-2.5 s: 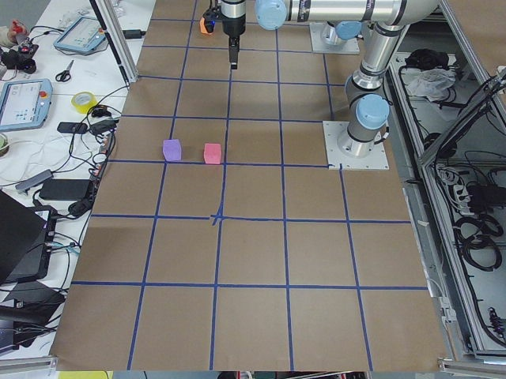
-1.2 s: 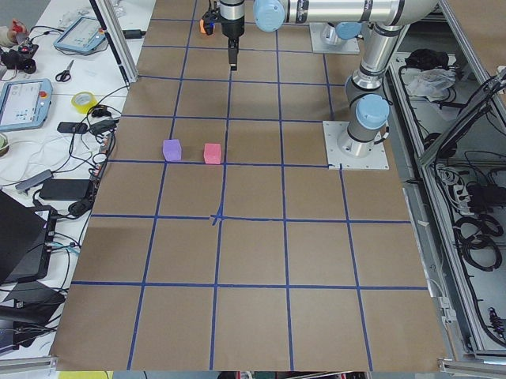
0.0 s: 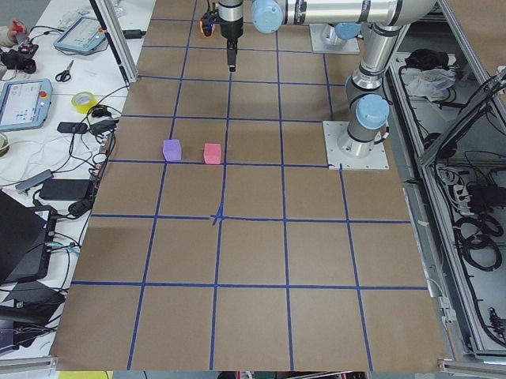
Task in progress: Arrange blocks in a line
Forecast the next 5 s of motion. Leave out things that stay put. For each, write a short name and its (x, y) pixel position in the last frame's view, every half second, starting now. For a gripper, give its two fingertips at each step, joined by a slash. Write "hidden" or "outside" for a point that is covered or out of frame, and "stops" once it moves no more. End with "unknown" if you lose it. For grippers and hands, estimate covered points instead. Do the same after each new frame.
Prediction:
orange block: (206, 26) (206, 26) (206, 26) (206, 26) (207, 26) (207, 26) (207, 26) (206, 31) (204, 47) (203, 62) (205, 73)
robot's left gripper: (233, 72)/(233, 56) (232, 72)/(233, 56) (233, 71)/(234, 56) (232, 71)/(233, 56) (232, 71)/(233, 56) (232, 72)/(233, 56) (232, 72)/(233, 56) (232, 71)/(233, 56) (229, 72)/(231, 56) (227, 74)/(229, 59) (226, 82)/(226, 66)
robot's right gripper: outside outside outside (212, 12)/(217, 3) (208, 22)/(212, 13) (206, 27)/(210, 18) (206, 28)/(209, 22) (205, 27)/(207, 21) (205, 41)/(205, 35) (203, 64)/(201, 58) (205, 76)/(203, 69)

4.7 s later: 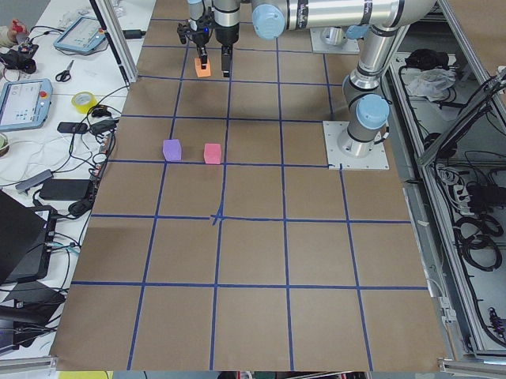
orange block: (202, 68) (206, 75) (208, 79) (210, 80) stops
robot's left gripper: (226, 77)/(228, 62) (225, 84)/(226, 68) (224, 91)/(225, 76) (222, 93)/(224, 77) (223, 93)/(224, 77) (223, 93)/(224, 77) (222, 93)/(223, 77) (222, 92)/(223, 77) (220, 93)/(222, 78) (214, 90)/(215, 75) (207, 85)/(208, 71)
robot's right gripper: (203, 70)/(201, 64) (207, 79)/(205, 72) (210, 81)/(209, 75) (212, 82)/(211, 75) (213, 83)/(212, 76) (213, 84)/(213, 76) (213, 84)/(213, 77) (212, 82)/(211, 70) (211, 54)/(212, 42) (222, 11)/outside outside

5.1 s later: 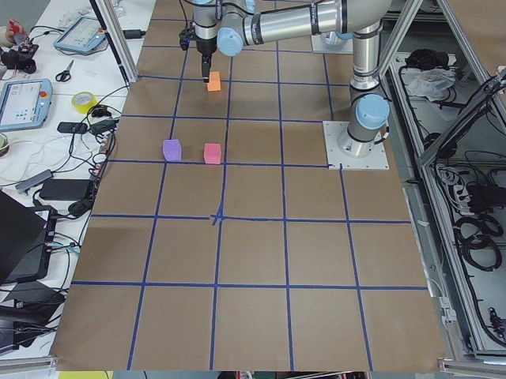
orange block: (213, 81) (213, 81) (213, 81) (213, 81) (213, 81) (212, 80) (207, 82) (203, 89) (200, 104) (197, 118) (195, 130)
robot's left gripper: (206, 83)/(208, 69) (204, 80)/(205, 66) (203, 81)/(204, 67) (207, 84)/(207, 70) (213, 86)/(210, 73) (213, 86)/(212, 78) (209, 85)/(207, 78) (202, 93)/(200, 85) (198, 107)/(196, 98) (195, 121)/(195, 112) (194, 137)/(196, 127)

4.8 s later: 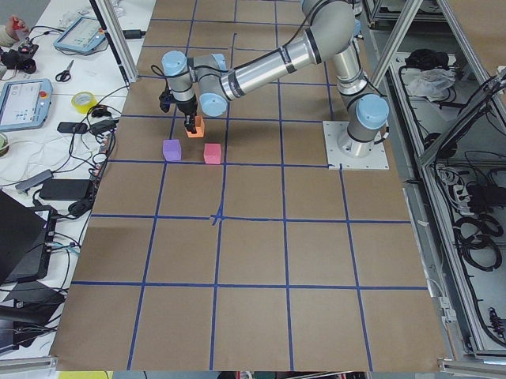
orange block: (195, 127) (195, 134) (191, 141) (188, 147) (189, 149) (190, 151) stops
robot's left gripper: (194, 133)/(195, 123) (193, 141)/(195, 131) (187, 147)/(190, 137) (187, 154)/(189, 144) (188, 155)/(190, 145) (189, 157)/(191, 147) (191, 158)/(193, 148) (190, 159)/(192, 145) (192, 151)/(195, 134) (199, 120)/(202, 104) (216, 81)/(217, 66)

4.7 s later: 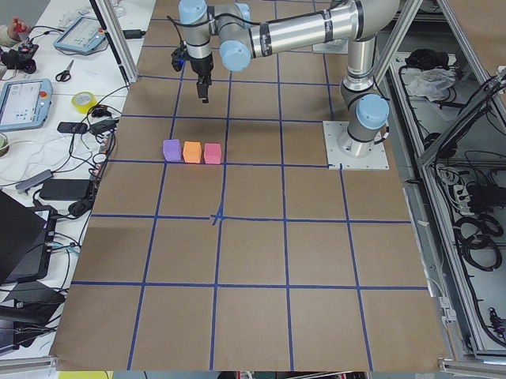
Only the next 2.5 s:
robot's left gripper: (205, 104)/(208, 88) (220, 73)/(220, 58) (224, 63)/(225, 49) (227, 59)/(229, 44) stops

